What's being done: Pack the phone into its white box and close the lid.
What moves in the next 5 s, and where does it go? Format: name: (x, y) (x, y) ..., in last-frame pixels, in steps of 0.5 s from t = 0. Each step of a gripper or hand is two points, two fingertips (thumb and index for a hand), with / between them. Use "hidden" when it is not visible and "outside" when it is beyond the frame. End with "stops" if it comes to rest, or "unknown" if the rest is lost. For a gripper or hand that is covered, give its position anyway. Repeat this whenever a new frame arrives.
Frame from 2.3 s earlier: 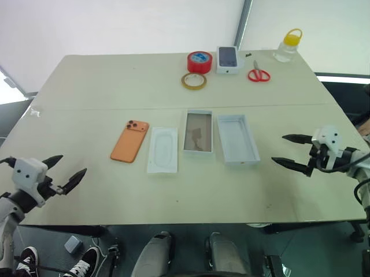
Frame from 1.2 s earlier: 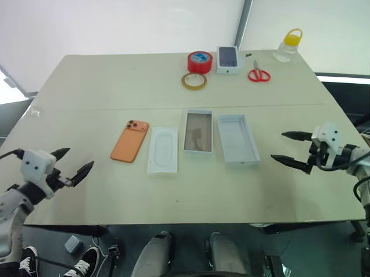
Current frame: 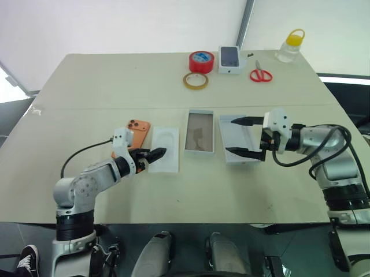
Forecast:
white insert tray: (163, 150) (165, 151) (168, 151) (158, 138) (156, 129) (165, 127) (174, 133) (183, 141) (186, 146) stops
white box base: (199, 133) (199, 133) (199, 133) (199, 133) (196, 137) (191, 145) (188, 149) stops
left gripper: (151, 151)/(166, 149) (154, 158)/(164, 150) (156, 166)/(160, 154) (145, 152)/(149, 142) (143, 143)/(147, 133) (152, 141)/(156, 130) (162, 147)/(165, 136) (171, 155)/(174, 142) (167, 148)/(177, 142) (132, 132)/(148, 139) (110, 126)/(128, 137)
right gripper: (231, 122)/(225, 149) (231, 120)/(225, 147) (229, 121)/(223, 148) (207, 137)/(203, 154) (196, 152)/(194, 160) (187, 159)/(186, 173) (194, 153)/(192, 177) (214, 146)/(210, 168) (215, 129)/(209, 148) (191, 133)/(187, 141) (179, 146)/(179, 148)

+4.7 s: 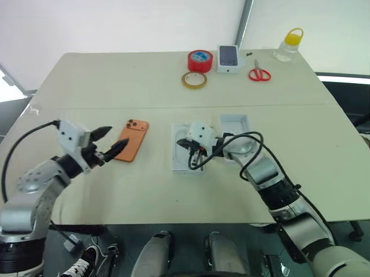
white insert tray: (186, 148) (187, 148) (188, 148) (188, 148) (188, 148) (187, 148) (178, 133) (184, 127) (182, 127) stops
white box base: (188, 149) (188, 149) (188, 149) (188, 149) (188, 149) (187, 149) (178, 135) (184, 129) (182, 130) stops
white box lid with orange phone picture: (238, 140) (238, 140) (238, 140) (238, 140) (237, 139) (236, 138) (235, 138) (235, 138) (233, 138) stops
left gripper: (112, 127)/(129, 139) (111, 126)/(128, 137) (113, 124)/(131, 135) (115, 122)/(132, 134) (118, 133)/(134, 147) (121, 143)/(135, 159) (120, 137)/(135, 154) (100, 128)/(117, 140) (88, 129)/(103, 131) (96, 137)/(104, 133) (105, 142)/(113, 138)
right gripper: (177, 141)/(176, 143) (179, 146)/(179, 148) (179, 147)/(179, 149) (181, 149)/(181, 152) (182, 159)/(182, 165) (183, 169)/(184, 179) (175, 152)/(174, 155) (178, 141)/(175, 152) (163, 133)/(159, 148) (139, 140)/(138, 141) (136, 144)/(135, 146)
human hand: outside outside outside outside outside (355, 115)/(349, 121) (354, 114)/(348, 120) (355, 115)/(349, 121) (351, 113)/(345, 119) (348, 112)/(342, 118) (347, 112)/(341, 117)

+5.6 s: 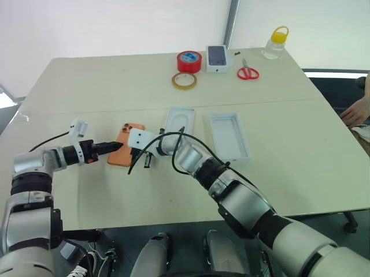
orange phone: (127, 145) (129, 145) (130, 143) (127, 142) (127, 143) (128, 139) (125, 139) (125, 140) (127, 140) (128, 138) (124, 131)
white insert tray: (179, 128) (181, 129) (180, 129) (177, 129) (177, 129) (177, 129) (177, 129) (177, 129) (177, 128) (177, 132) (180, 146)
white box base: (179, 130) (181, 131) (180, 131) (177, 131) (177, 130) (177, 130) (177, 130) (177, 130) (177, 130) (177, 134) (180, 148)
left gripper: (116, 147)/(124, 144) (119, 147)/(127, 145) (123, 148)/(131, 144) (126, 149)/(135, 145) (123, 153)/(131, 150) (123, 152)/(130, 147) (122, 151)/(128, 146) (124, 151)/(129, 146) (125, 152)/(131, 147) (127, 150)/(132, 145) (124, 144)/(129, 139)
right gripper: (132, 149)/(132, 152) (135, 149)/(135, 151) (136, 149)/(136, 151) (135, 149)/(135, 152) (135, 149)/(135, 152) (135, 148)/(134, 150) (139, 141)/(137, 147) (167, 136)/(165, 156) (170, 142)/(168, 151) (173, 150)/(171, 153) (178, 167)/(177, 171)

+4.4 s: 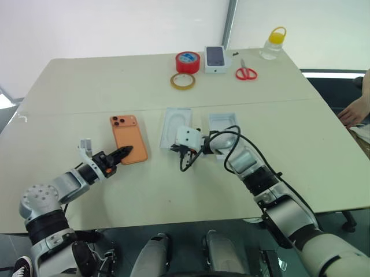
orange phone: (129, 140) (123, 132) (132, 129) (160, 137) (178, 144) (179, 148) (179, 151) (179, 151) (184, 151) (213, 152) (231, 154)
white insert tray: (176, 129) (180, 145) (177, 152) (179, 151) (180, 151) hidden hidden hidden hidden hidden hidden
white box base: (176, 130) (180, 147) (177, 153) (179, 153) (180, 152) (180, 152) (180, 152) (180, 152) (184, 152) (213, 153) (232, 155)
white box lid with orange phone picture: (227, 138) (230, 138) (232, 138) (235, 139) (236, 139) (236, 139) (236, 139) (236, 139) (240, 140) (258, 138) (267, 139)
left gripper: (128, 151)/(133, 147) (122, 144)/(127, 139) (131, 141)/(136, 136) (157, 150)/(163, 145) (173, 156)/(179, 151) (166, 155)/(174, 150) (153, 149)/(163, 144) (143, 149)/(146, 148) (166, 149)/(169, 148) (196, 147)/(198, 146) (213, 149)/(216, 148)
right gripper: (171, 146)/(170, 149) (179, 166)/(177, 169) (173, 173)/(173, 179) (196, 154)/(194, 165) (209, 142)/(207, 156) (207, 140)/(204, 155) (205, 139)/(202, 154) (202, 145)/(201, 147) (200, 150)/(199, 152) (230, 149)/(230, 151) (248, 152)/(247, 154)
human hand: (343, 110)/(338, 116) (346, 112)/(341, 118) (349, 114)/(343, 119) (352, 116)/(347, 121) (354, 117)/(349, 122) (354, 117)/(349, 122) (354, 117)/(349, 122) (354, 117)/(349, 122) (360, 120)/(354, 125) outside outside

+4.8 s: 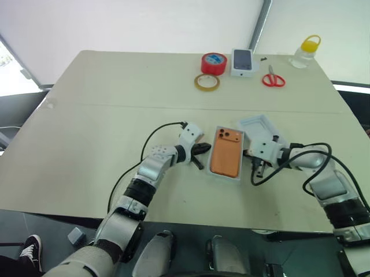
orange phone: (227, 152) (239, 155) (237, 155) (234, 155) stops
white box base: (227, 154) (239, 157) (237, 157) (235, 156) stops
white box lid with orange phone picture: (265, 139) (269, 138) (267, 137) (263, 136) (261, 136) (260, 135) (260, 135) (260, 134) (253, 124) (223, 111) (198, 109)
left gripper: (209, 147)/(212, 146) (219, 152)/(222, 151) (204, 143)/(208, 146) (180, 131)/(188, 144) (168, 127)/(178, 146) (167, 131)/(175, 153) (168, 131)/(176, 153) (169, 130)/(178, 151) (169, 129)/(179, 149) (168, 125)/(178, 144) (165, 119)/(176, 136)
right gripper: (243, 152)/(243, 154) (254, 152)/(254, 154) (256, 144)/(254, 148) (262, 135)/(253, 147) (263, 132)/(254, 151) (256, 134)/(251, 155) (256, 143)/(253, 154) (258, 146)/(256, 150) (251, 138)/(249, 141) (222, 129)/(219, 128) (198, 131)/(195, 128)
human hand: outside outside outside (368, 120)/(364, 125) (367, 118)/(362, 123) (366, 116)/(361, 121) (366, 115)/(361, 121) (365, 115)/(360, 120) (364, 115)/(359, 120) (363, 114)/(358, 119) (361, 114)/(356, 119)

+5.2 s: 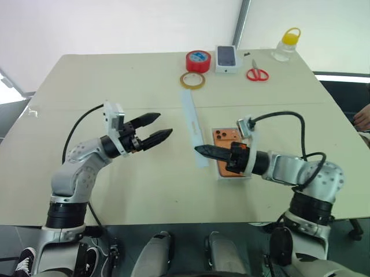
white box base: (231, 154) (233, 155) (233, 155) (233, 155) (233, 155) (235, 155) (237, 156) (238, 157) (240, 158) stops
white box lid with orange phone picture: (195, 128) (194, 144) (202, 143) (209, 145) (217, 147) (219, 148) (221, 149) (235, 151) (240, 154) (240, 156) (242, 157)
left gripper: (161, 114)/(173, 129) (174, 132)/(182, 141) (192, 144)/(194, 143) (201, 141)/(203, 140) (210, 137)/(213, 136) (202, 136)/(205, 135) (204, 145)/(206, 144) (214, 146)/(216, 145) (218, 151)/(220, 150) (208, 144)/(210, 143) (229, 128)/(231, 127)
right gripper: (198, 149)/(194, 148) (196, 161)/(193, 160) (208, 151)/(203, 151) (228, 142)/(223, 143) (249, 132)/(243, 134) (247, 134)/(245, 135) (242, 141)/(240, 143) (252, 144)/(251, 146) (256, 148)/(255, 149) (260, 151)/(258, 152) (245, 154)/(243, 156)
human hand: (359, 113)/(354, 118) (361, 114)/(356, 120) (362, 115)/(357, 120) (362, 114)/(356, 120) (361, 114)/(356, 119) (363, 115)/(358, 121) (367, 118)/(362, 123) (367, 118)/(361, 123) (366, 119)/(360, 124) (365, 119)/(360, 124) (367, 122)/(362, 126)

